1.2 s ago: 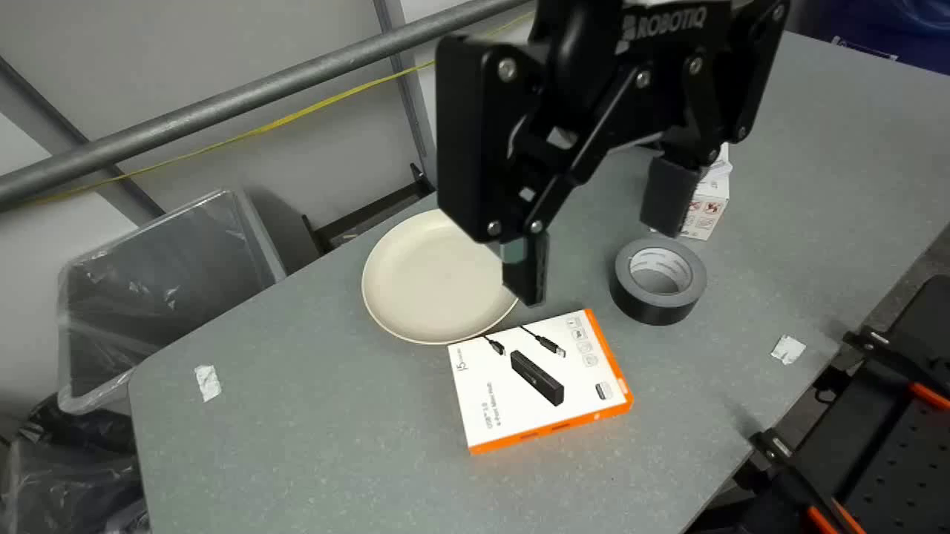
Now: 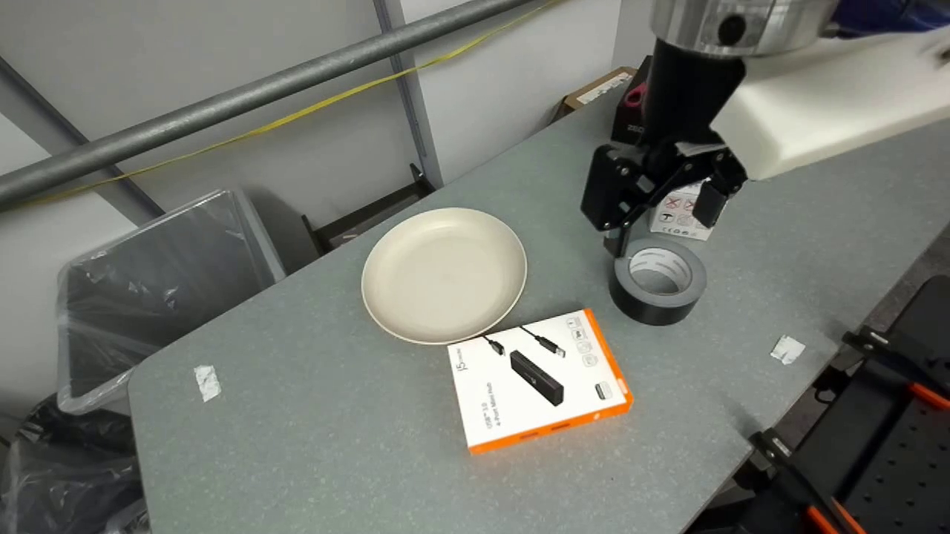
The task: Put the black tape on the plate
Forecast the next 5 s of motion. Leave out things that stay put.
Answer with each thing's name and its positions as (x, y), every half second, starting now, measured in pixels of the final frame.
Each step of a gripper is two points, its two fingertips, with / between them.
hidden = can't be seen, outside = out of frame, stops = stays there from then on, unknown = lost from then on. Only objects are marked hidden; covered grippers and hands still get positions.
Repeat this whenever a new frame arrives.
black tape roll: (658, 280) (658, 280) (658, 280) (658, 280) (658, 280) (655, 277) (635, 249) (602, 234) (568, 226) (521, 232) (467, 247)
robot gripper: (617, 254)/(702, 224) (623, 252)/(705, 230) (629, 250)/(707, 235) (621, 257)/(695, 247) (605, 274)/(664, 267) (606, 285)/(633, 280) (587, 257)/(608, 253) (555, 241)/(577, 236) (521, 232)/(543, 226) (476, 238)/(497, 232) (424, 253)/(443, 248)

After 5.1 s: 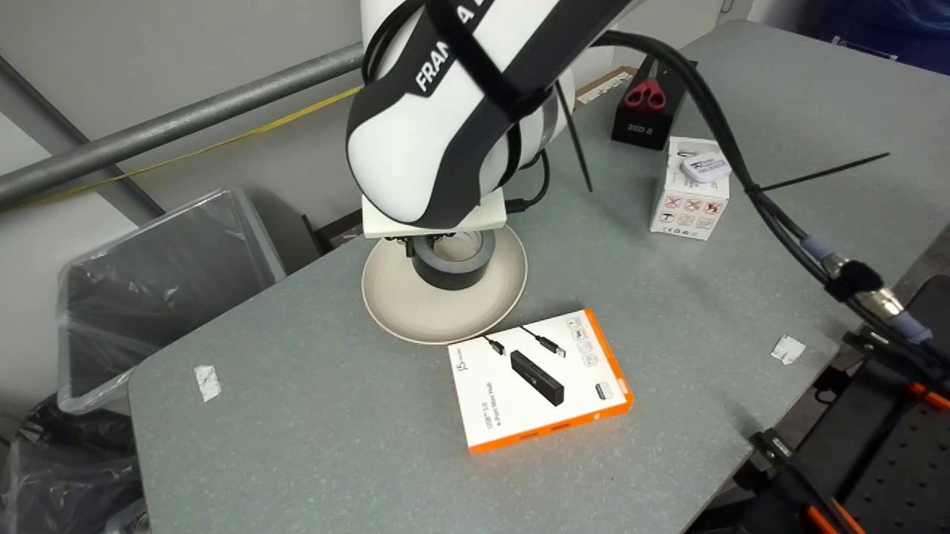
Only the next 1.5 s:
black tape roll: (453, 251) (442, 259) (433, 266) (433, 266)
robot gripper: (410, 257)/(429, 252) (389, 256)/(423, 253) (370, 254)/(420, 252) (356, 249)/(423, 246)

